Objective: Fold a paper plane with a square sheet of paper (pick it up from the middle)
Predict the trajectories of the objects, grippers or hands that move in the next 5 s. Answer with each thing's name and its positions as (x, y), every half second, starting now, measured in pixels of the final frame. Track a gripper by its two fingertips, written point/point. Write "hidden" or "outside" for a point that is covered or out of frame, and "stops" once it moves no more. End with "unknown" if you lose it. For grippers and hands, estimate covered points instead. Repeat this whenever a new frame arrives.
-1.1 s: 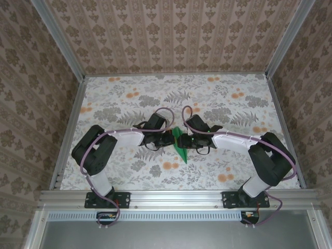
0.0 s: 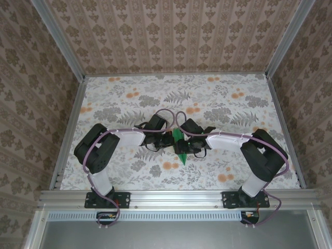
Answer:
green paper plane: (179, 145) (182, 144) (185, 144) (187, 142) (192, 127) (194, 117) stops
robot's left gripper: (176, 143)/(176, 143) (170, 142)/(175, 140) (148, 135)/(159, 131) (130, 139)/(146, 132) (120, 140)/(137, 132) (118, 141)/(134, 133) (116, 139)/(132, 131) (91, 124)/(109, 116) (94, 123)/(112, 119) (98, 116)/(115, 114) (101, 116)/(119, 115)
robot's right gripper: (176, 151)/(184, 150) (184, 148)/(184, 148) (188, 148)/(191, 147) (188, 149)/(190, 148) (192, 126)/(193, 126) (195, 123)/(197, 123) (194, 122)/(198, 122) (211, 99)/(228, 103) (231, 116)/(250, 119) (226, 114)/(245, 115) (223, 114)/(241, 114)

